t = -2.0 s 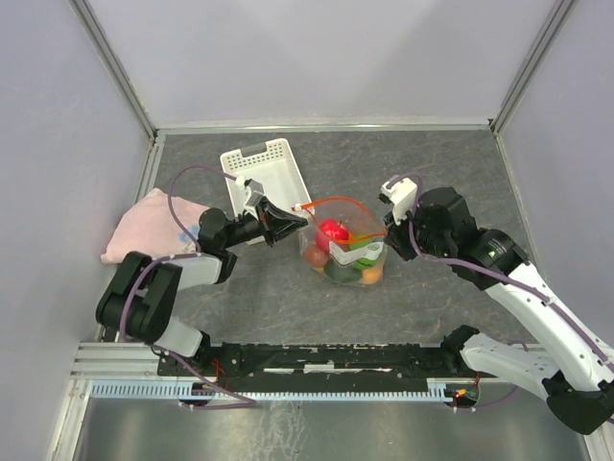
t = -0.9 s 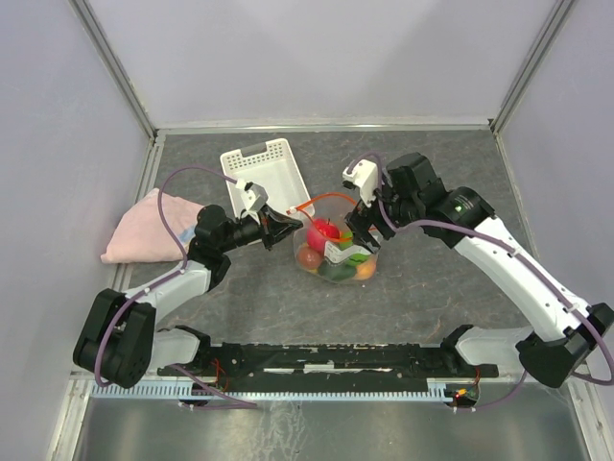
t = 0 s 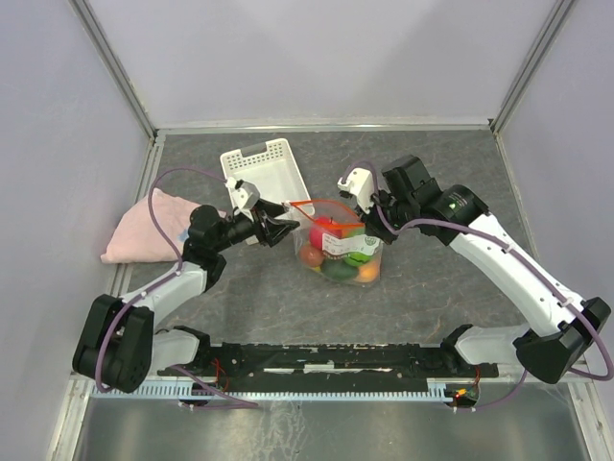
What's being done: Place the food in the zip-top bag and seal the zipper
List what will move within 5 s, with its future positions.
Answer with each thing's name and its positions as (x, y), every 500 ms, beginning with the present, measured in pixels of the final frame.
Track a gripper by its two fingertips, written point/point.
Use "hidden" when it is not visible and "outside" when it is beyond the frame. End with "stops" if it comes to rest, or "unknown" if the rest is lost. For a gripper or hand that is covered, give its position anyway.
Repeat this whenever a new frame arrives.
clear zip-top bag of toy fruit: (338, 242) (345, 242) (354, 241) (352, 241) (350, 242) (351, 243) (351, 243) (352, 243) (345, 242) (332, 241) (333, 250)
robot's left gripper: (289, 208)/(298, 222) (293, 208)/(300, 221) (285, 198)/(293, 208) (288, 205)/(297, 220) (278, 208)/(293, 228) (274, 213)/(289, 235) (296, 217)/(307, 240) (305, 220)/(308, 229) (304, 226)/(304, 226) (301, 231)/(301, 231) (298, 234)/(298, 234)
robot's right gripper: (366, 231)/(366, 231) (371, 227)/(371, 227) (376, 223)/(376, 223) (375, 222)/(375, 222) (376, 220)/(376, 220) (377, 220)/(377, 220) (377, 223)/(377, 223) (377, 224)/(377, 224) (375, 226)/(378, 218) (338, 228)/(343, 204) (296, 235)/(293, 218)

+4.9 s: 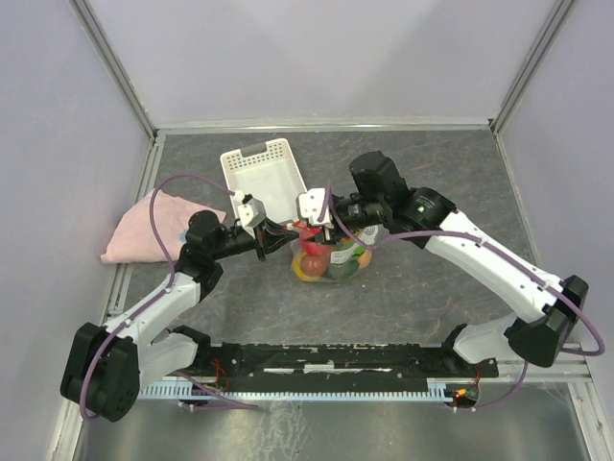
clear zip-top bag of toy fruit: (333, 250) (331, 250) (331, 250) (331, 250) (332, 250) (333, 249) (335, 249) (338, 248) (355, 238) (372, 227) (384, 229)
robot's left gripper: (299, 234)/(299, 234) (298, 235)/(298, 235) (298, 235)/(298, 235) (296, 231)/(296, 231) (292, 225)/(292, 225) (287, 219)/(287, 219) (285, 219)/(285, 219) (288, 222)/(288, 222) (293, 204)/(303, 212) (260, 200)/(281, 201) (211, 221)/(239, 219)
robot's right gripper: (303, 240)/(300, 219) (287, 233)/(284, 221) (289, 229)/(289, 229) (304, 225)/(304, 225) (325, 222)/(325, 222) (352, 223)/(352, 223) (384, 226)/(384, 226) (395, 227)/(395, 227) (416, 219)/(416, 219) (436, 225)/(436, 225) (446, 246)/(446, 246)

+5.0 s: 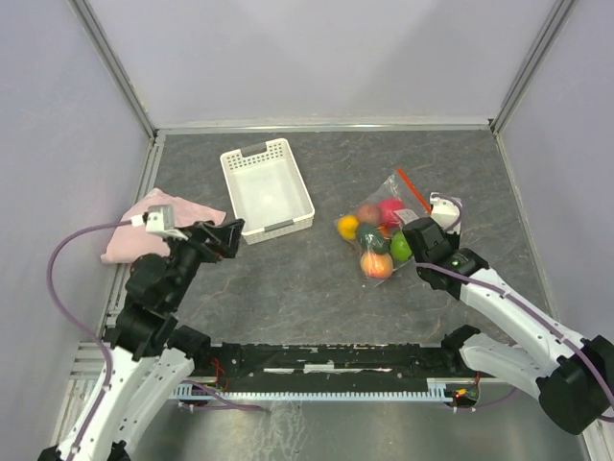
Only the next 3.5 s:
clear zip-top bag of toy fruit: (384, 229) (391, 230) (399, 232) stops
robot's left gripper: (214, 220)/(241, 218) (189, 225)/(219, 225) (164, 232)/(194, 231) (175, 230)/(206, 230) (177, 229)/(208, 230) (180, 229)/(211, 232) stops
robot's right gripper: (446, 246)/(446, 246) (441, 237)/(467, 244) (451, 236)/(487, 244) (441, 240)/(476, 246) (442, 239)/(476, 245) (439, 238)/(473, 243) stops

